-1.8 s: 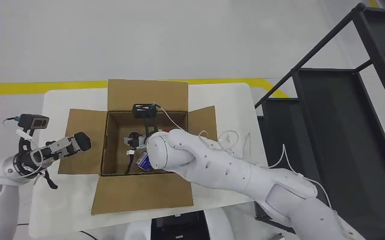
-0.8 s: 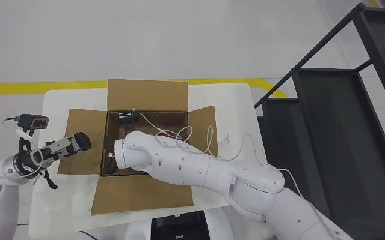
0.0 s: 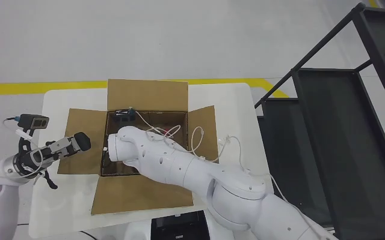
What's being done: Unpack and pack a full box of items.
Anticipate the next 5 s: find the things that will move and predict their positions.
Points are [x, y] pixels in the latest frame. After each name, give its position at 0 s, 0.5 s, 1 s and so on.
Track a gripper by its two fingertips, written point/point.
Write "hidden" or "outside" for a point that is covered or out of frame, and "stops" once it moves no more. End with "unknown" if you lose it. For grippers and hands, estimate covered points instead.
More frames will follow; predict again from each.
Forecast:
dark metal cylinder: hidden hidden hidden hidden hidden hidden [134, 139] [145, 136] [172, 135] [180, 135] [180, 136]
robot's right gripper: [115, 142]/[150, 138] [117, 140]/[150, 138] [121, 140]/[147, 138] [125, 139]/[138, 138] [114, 139]/[128, 137] [116, 139]/[131, 137] [124, 141]/[140, 138] [136, 140]/[152, 136] [166, 138]/[181, 136] [175, 136]/[188, 136] [175, 136]/[188, 136]

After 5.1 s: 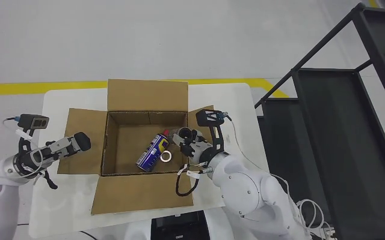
dark metal cylinder: [180, 136] [200, 123] [219, 111] [234, 111] [248, 113] [242, 121] [237, 123] stops
robot's right gripper: [175, 136]/[188, 136] [185, 127]/[198, 128] [214, 109]/[225, 112] [245, 105]/[254, 111] [244, 110]/[255, 116] [237, 117]/[248, 123] [232, 120]/[242, 126] [231, 120]/[240, 126] [232, 119]/[240, 126] [227, 112]/[247, 129] [238, 95]/[261, 117]

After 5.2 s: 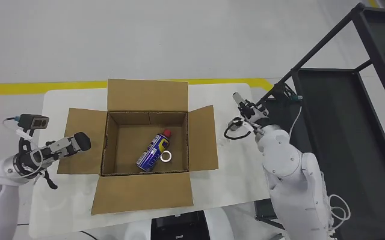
robot's right gripper: [233, 93]/[258, 112] [170, 125]/[209, 121] [141, 144]/[181, 140] [140, 144]/[180, 140] [140, 144]/[180, 140] [140, 144]/[180, 140] [140, 144]/[180, 140] [138, 142]/[176, 143] [132, 136]/[165, 149] [136, 133]/[165, 149] [140, 138]/[168, 154]

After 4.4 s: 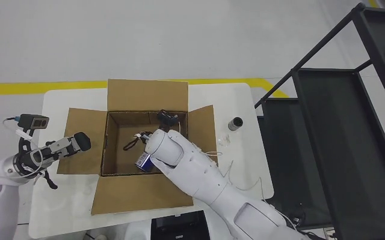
blue spray can with red cap: [153, 151] [151, 151] [149, 151] [156, 145] [176, 131] [196, 117] [200, 121] [201, 122] [201, 122] [230, 123] [265, 125]
robot's right gripper: [138, 132]/[166, 148] [140, 138]/[168, 154] [144, 141]/[165, 152] [138, 142]/[153, 149] [135, 121]/[155, 125] [191, 112]/[205, 113] [197, 118]/[210, 117] [197, 118]/[210, 117] [197, 118]/[210, 117] [238, 111]/[246, 111] [261, 124]/[272, 121]

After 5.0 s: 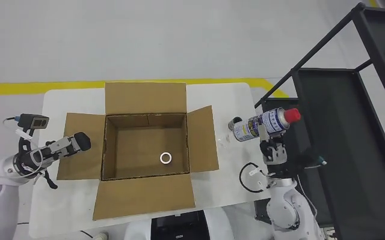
blue spray can with red cap: [265, 125] [262, 131] [258, 136] [254, 140] [249, 139] [248, 137] stops
robot's right gripper: [261, 124]/[272, 121] [245, 141]/[264, 135] [244, 141]/[263, 136] [248, 144]/[265, 140] [240, 138]/[257, 135] [240, 137]/[256, 135] [241, 135]/[256, 134] [236, 139]/[266, 138] [249, 157]/[284, 148] [230, 151]/[268, 128] [202, 162]/[230, 128]

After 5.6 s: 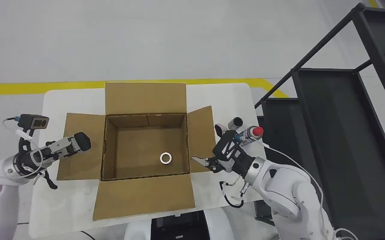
robot's right gripper: [191, 162]/[217, 126] [191, 162]/[217, 126] [163, 167]/[192, 132] [146, 157]/[177, 133] [146, 155]/[177, 133] [145, 155]/[176, 137] [145, 156]/[177, 142] [144, 158]/[176, 143] [144, 158]/[176, 143] [133, 153]/[165, 139] [129, 151]/[161, 137]

